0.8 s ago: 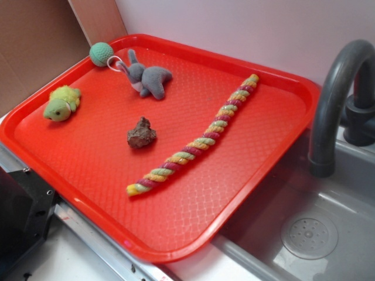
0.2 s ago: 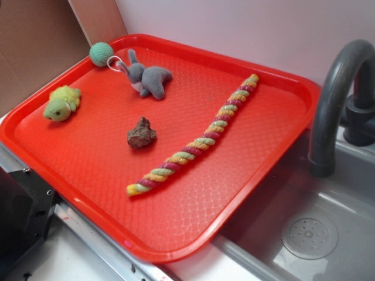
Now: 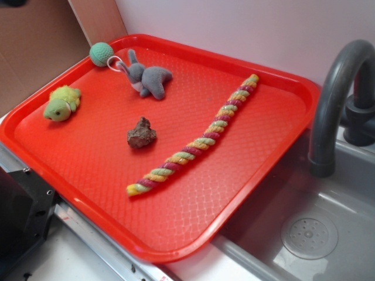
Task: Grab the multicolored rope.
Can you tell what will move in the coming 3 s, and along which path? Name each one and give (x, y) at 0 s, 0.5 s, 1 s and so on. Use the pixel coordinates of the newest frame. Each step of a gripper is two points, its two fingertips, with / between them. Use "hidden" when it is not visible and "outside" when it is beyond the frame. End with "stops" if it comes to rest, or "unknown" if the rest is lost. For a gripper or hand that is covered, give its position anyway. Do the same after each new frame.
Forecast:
robot's right gripper: outside/(7, 17) (83, 25)/(128, 35) (152, 65)/(195, 75) (182, 102)/(220, 110) (200, 129)/(236, 137) (205, 126)/(241, 142) (210, 126)/(243, 142)

